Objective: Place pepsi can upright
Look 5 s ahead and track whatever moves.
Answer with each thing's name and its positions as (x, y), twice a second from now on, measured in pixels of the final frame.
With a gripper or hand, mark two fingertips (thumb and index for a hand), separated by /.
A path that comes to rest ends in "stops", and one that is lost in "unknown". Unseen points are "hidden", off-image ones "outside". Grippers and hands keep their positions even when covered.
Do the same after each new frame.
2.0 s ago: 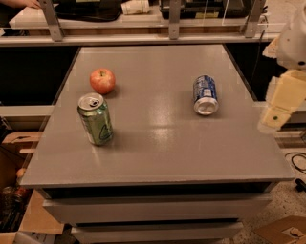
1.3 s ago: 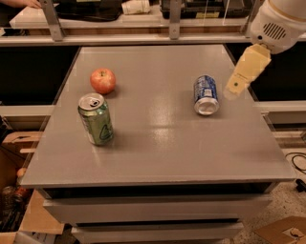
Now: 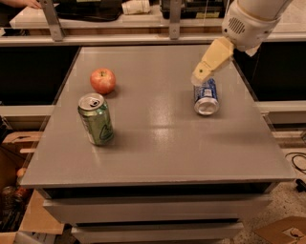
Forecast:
blue pepsi can: (206, 95) (206, 95) (206, 95) (206, 95) (202, 95) (199, 95) (201, 92) (203, 86) (202, 79) (201, 73) (201, 72)
robot gripper with yellow fingers: (196, 83)/(237, 51) (174, 79)/(235, 60) (163, 79)/(230, 70) (160, 82)/(227, 80) (171, 91)/(220, 90) (182, 99)/(213, 97) (184, 94)/(214, 91) (184, 86)/(214, 83) (183, 76)/(209, 72) (181, 70)/(203, 65) (180, 70)/(201, 63)

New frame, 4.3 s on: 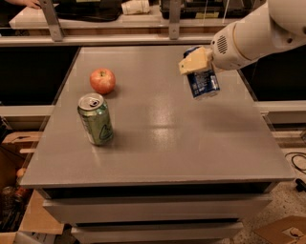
blue pepsi can: (201, 73) (201, 72) (198, 74) (194, 78) (189, 83) (185, 84) (184, 85) (183, 88) (182, 89) (183, 91) (185, 92)
robot gripper with yellow fingers: (181, 70)/(203, 65) (180, 70)/(202, 64) (179, 72)/(198, 64) (176, 77)/(193, 66) (174, 83)/(188, 70) (171, 84)/(183, 70) (171, 86)/(182, 71) (170, 89)/(181, 72) (169, 91)/(181, 74) (170, 94)/(182, 74) (173, 100)/(185, 72)
human hand: (38, 3)/(40, 8) (38, 3)/(40, 8) (38, 3)/(40, 8) (38, 3)/(40, 7) (38, 3)/(40, 7) outside outside (12, 16)/(10, 21) outside outside outside

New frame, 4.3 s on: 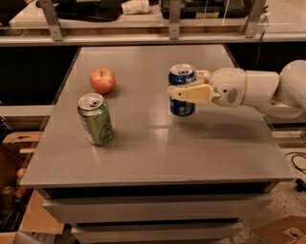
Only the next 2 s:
blue pepsi can: (182, 90) (184, 92) (186, 93) (187, 95) (186, 96)
robot gripper with yellow fingers: (169, 92)/(181, 75) (172, 98)/(184, 73) (175, 104)/(187, 71) (178, 106)/(190, 68) (181, 102)/(192, 64)

